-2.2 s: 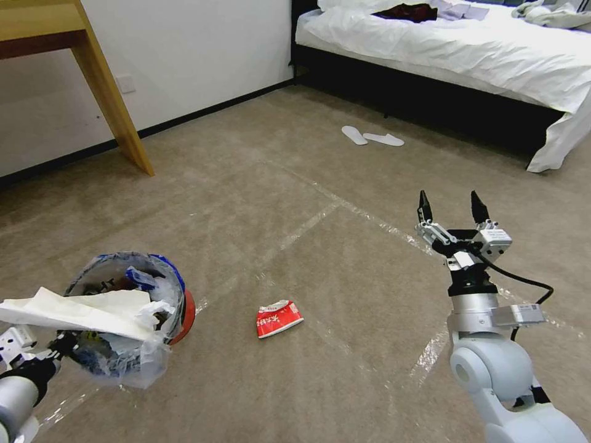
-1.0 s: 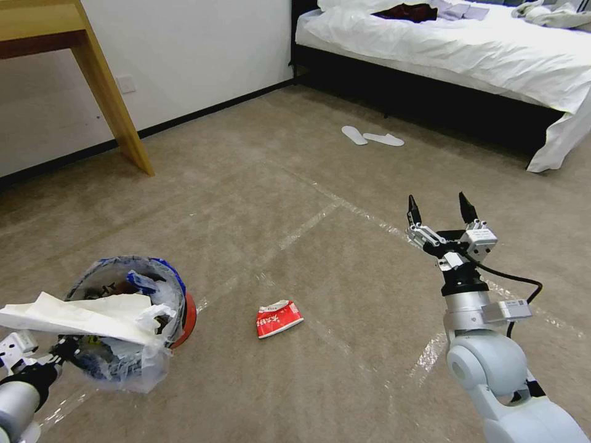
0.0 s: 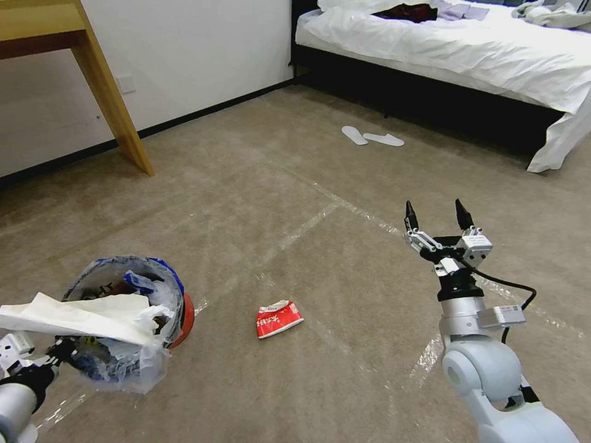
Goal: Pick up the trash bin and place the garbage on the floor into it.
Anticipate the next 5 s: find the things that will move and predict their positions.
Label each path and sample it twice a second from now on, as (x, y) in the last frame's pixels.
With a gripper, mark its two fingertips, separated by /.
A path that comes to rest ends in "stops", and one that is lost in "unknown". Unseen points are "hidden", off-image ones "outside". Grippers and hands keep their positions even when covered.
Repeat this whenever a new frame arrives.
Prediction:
red trash bin with plastic liner: (127, 322) (129, 319) (129, 321) (126, 323) (123, 324) (125, 326) (127, 328) (124, 331) (121, 334) (118, 337) (115, 339)
flattened red paper cup: (279, 319) (278, 323) (278, 327) (278, 329) stops
robot's left gripper: (82, 328)/(82, 328) (84, 326)/(84, 326) (84, 328)/(84, 327) (82, 330)/(82, 330) (75, 332)/(75, 332) (77, 333)/(77, 333) (82, 335)/(82, 334) (81, 340)/(81, 340) (78, 343)/(78, 343) (73, 347)/(73, 346) (70, 350)/(71, 350)
robot's right gripper: (459, 203)/(410, 204) (456, 207)/(407, 209) (453, 210)/(404, 211) (452, 209)/(403, 212) (445, 205)/(398, 208) (411, 195)/(369, 202) (310, 225)/(289, 255) (292, 265)/(286, 300) (275, 287)/(283, 320) (275, 303)/(282, 335) (280, 305)/(286, 336)

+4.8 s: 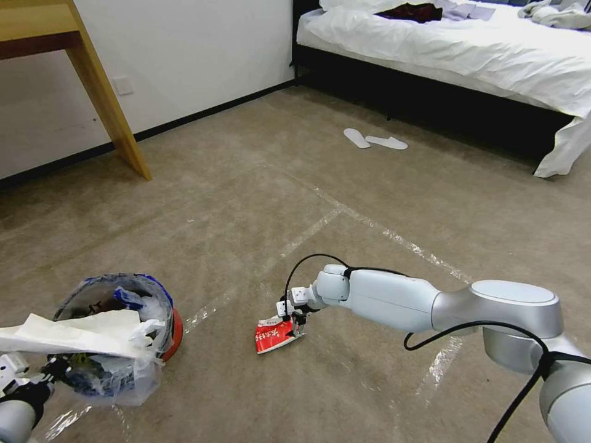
flattened red paper cup: (279, 333) (279, 333) (279, 334) (277, 333) (271, 314) (258, 269) (184, 220) (128, 258) (118, 292) (112, 299) (106, 305)
robot's right gripper: (281, 303)/(287, 334) (279, 307)/(284, 336) (282, 314)/(285, 334) (281, 323)/(281, 325) (274, 316)/(274, 316) (277, 264)/(277, 264) (193, 198)/(193, 198) (139, 260)/(139, 260) (138, 284)/(138, 284) (132, 285)/(132, 285) (122, 292)/(122, 293)

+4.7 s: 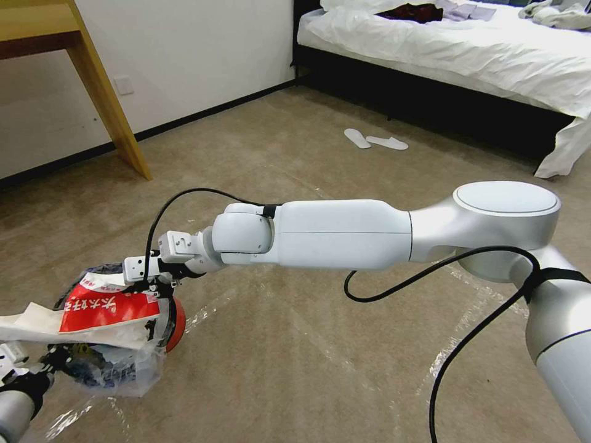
flattened red paper cup: (108, 302) (104, 308) (100, 314) (117, 330) (113, 327) (113, 324) stops
robot's left gripper: (73, 338)/(73, 338) (74, 339)/(74, 339) (74, 339)/(74, 339) (74, 339)/(74, 339) (67, 339)/(67, 339) (65, 335)/(66, 335) (66, 330)/(66, 330) stops
robot's right gripper: (128, 289)/(128, 289) (114, 296)/(114, 296) (119, 297)/(119, 301) (112, 279)/(114, 311) (146, 132)/(111, 174) (433, 32)/(394, 20) (557, 155)/(498, 151) (549, 211)/(490, 201) (519, 214)/(464, 207) (500, 216)/(448, 209) (492, 216)/(440, 211)

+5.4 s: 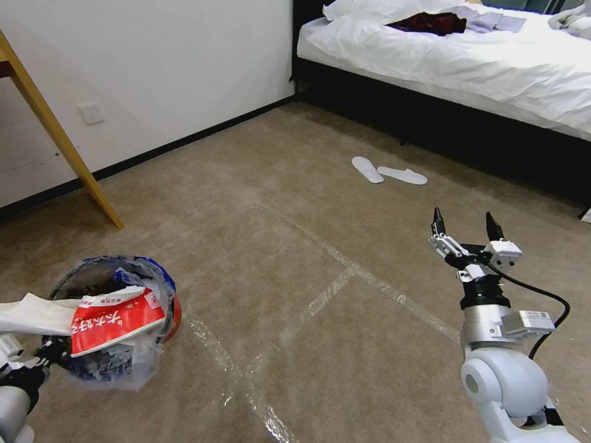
robot's right gripper: (491, 215)/(439, 210) (484, 215)/(433, 211) (480, 216)/(430, 212) (471, 217)/(422, 213) (466, 219)/(418, 216) (465, 220)/(417, 218) (466, 220)/(417, 217) (463, 220)/(415, 218) (462, 221)/(414, 218) (461, 223)/(413, 220) (465, 228)/(417, 224)

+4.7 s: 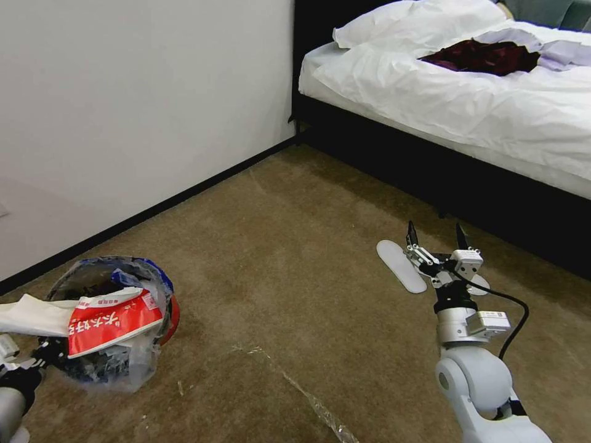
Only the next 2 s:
robot's right gripper: (460, 226)/(412, 223) (469, 228)/(421, 224) (473, 228)/(424, 224) stops

